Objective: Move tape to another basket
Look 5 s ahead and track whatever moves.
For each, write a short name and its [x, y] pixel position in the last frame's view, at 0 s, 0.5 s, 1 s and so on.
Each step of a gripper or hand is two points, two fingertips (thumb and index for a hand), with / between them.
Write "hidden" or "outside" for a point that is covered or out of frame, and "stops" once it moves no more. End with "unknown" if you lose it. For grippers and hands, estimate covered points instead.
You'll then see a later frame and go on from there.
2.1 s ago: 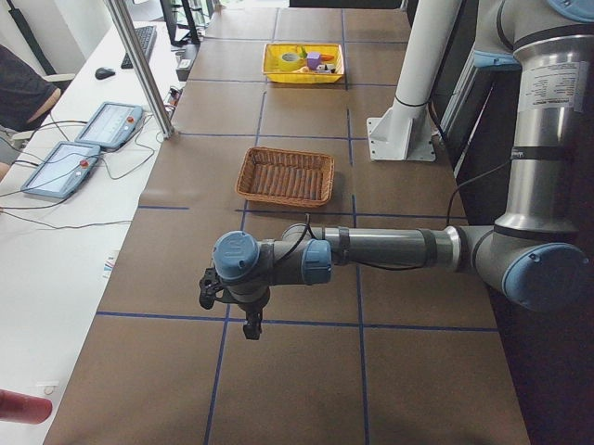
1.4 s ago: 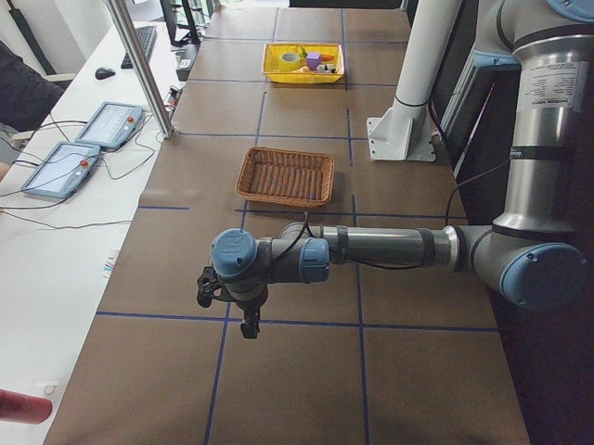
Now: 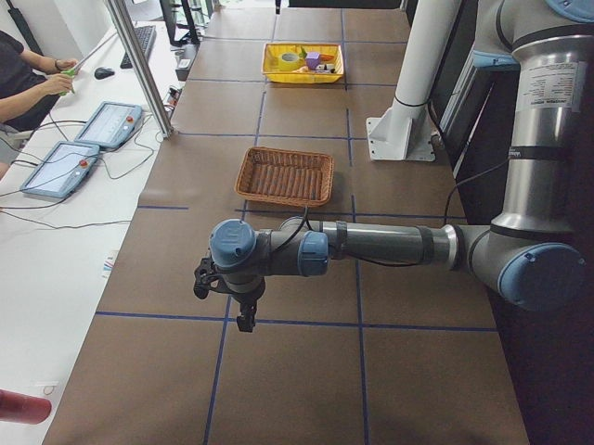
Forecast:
yellow tape roll: [290, 62] [290, 62] [290, 62] [290, 62] [290, 62] [289, 62] [288, 59] [282, 52] [275, 43] [280, 50] [286, 56]
human hand on the right: [72, 62]/[77, 65] [70, 65]/[75, 67] [68, 68]/[73, 70] [66, 70]/[72, 72] [65, 71]/[71, 72] [64, 73]/[70, 74] [62, 78]/[65, 83] stops
robot's left gripper: [253, 325]/[259, 291] [251, 322]/[258, 288] [251, 320]/[257, 286] [251, 318]/[257, 284] [250, 316]/[257, 282] [250, 314]/[257, 280] [249, 310]/[255, 276] [248, 304]/[255, 270] [243, 278]/[254, 248] [246, 230]/[253, 203] [266, 173]/[265, 146]
robot's right gripper: [277, 15]/[278, 10] [278, 43]/[279, 35] [282, 54]/[282, 47] [286, 60]/[286, 51] [290, 64]/[290, 55] [291, 65]/[291, 57] [291, 62]/[291, 61] [283, 50]/[283, 48] [273, 49]/[274, 48] [279, 62]/[280, 63] [287, 67]/[288, 69]

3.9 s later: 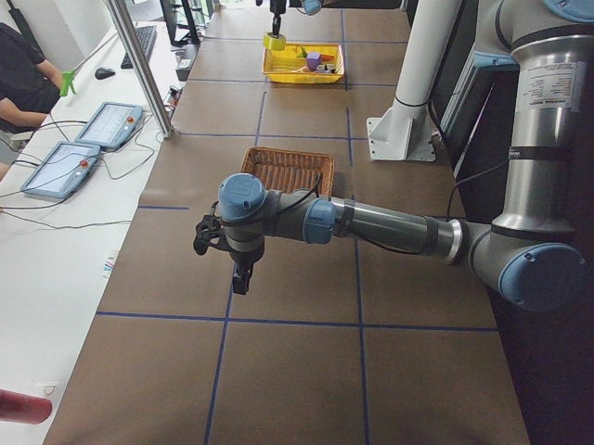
yellow tape roll: [274, 42] [279, 48] [285, 55] [298, 55] [313, 53] [327, 57] [340, 61] [341, 62] stops
robot's left gripper: [244, 284]/[254, 253] [244, 240]/[252, 212] [263, 181]/[263, 155] [284, 137]/[279, 111] [308, 94]/[299, 69] [322, 71]/[311, 47] [330, 69]/[319, 45] [337, 65]/[326, 42] [341, 65]/[330, 42] [340, 63]/[331, 44] [337, 55]/[335, 50]
robot's right gripper: [273, 47]/[274, 46] [278, 61]/[279, 61] [286, 66]/[286, 68] [295, 68]/[296, 71] [315, 69]/[316, 73] [336, 76]/[336, 80] [339, 77]/[339, 81] [339, 78]/[340, 82] [340, 79]/[341, 82] [341, 77]/[342, 83] [340, 67]/[343, 85]

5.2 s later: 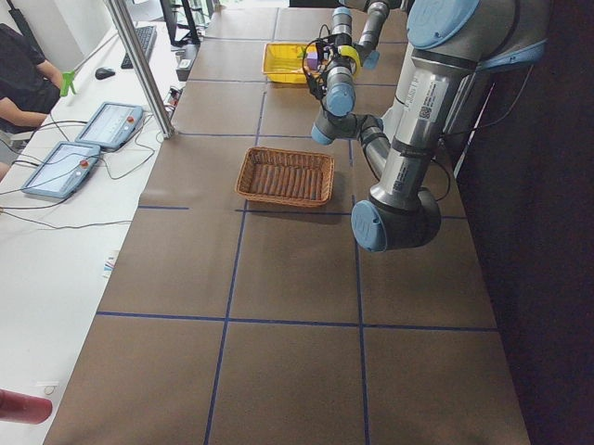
yellow tape roll: [345, 60] hidden hidden hidden hidden [295, 176] [294, 179] stops
human hand on the right: [60, 81]/[62, 87] [60, 81]/[62, 87] [60, 81]/[62, 87] [55, 76]/[57, 82] [31, 55]/[33, 56] [7, 34]/[8, 29] [0, 28]/[1, 21] stops
robot's left gripper: [338, 54]/[335, 49] [328, 61]/[326, 56] [310, 84]/[308, 79] [297, 110]/[297, 105] [291, 140]/[291, 135] [295, 165]/[296, 161] [297, 175]/[298, 171] [290, 174]/[295, 162] [274, 169]/[283, 152] [263, 197]/[271, 175] [258, 260]/[267, 232]
robot's right gripper: [340, 66]/[343, 85] [338, 65]/[341, 84] [314, 61]/[317, 78] [286, 66]/[286, 71] [269, 63]/[269, 57] [272, 45]/[269, 37] [273, 29]/[270, 22] [275, 24]/[272, 17] [286, 14]/[282, 7] [300, 7]/[298, 1] [301, 7]/[299, 1]

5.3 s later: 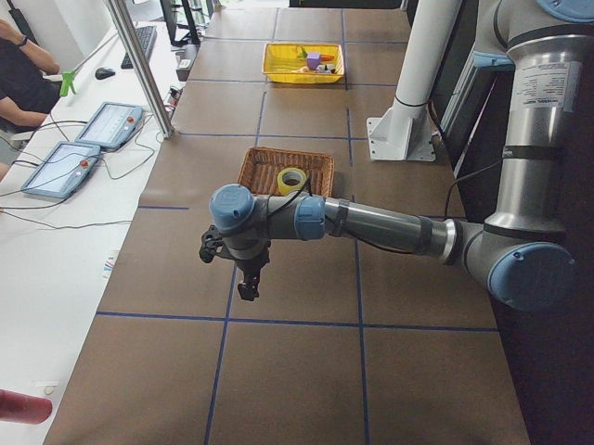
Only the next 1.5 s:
robot's left gripper: [256, 293]/[266, 262] [269, 326]/[276, 292] [272, 336]/[279, 302] [272, 335]/[279, 300]

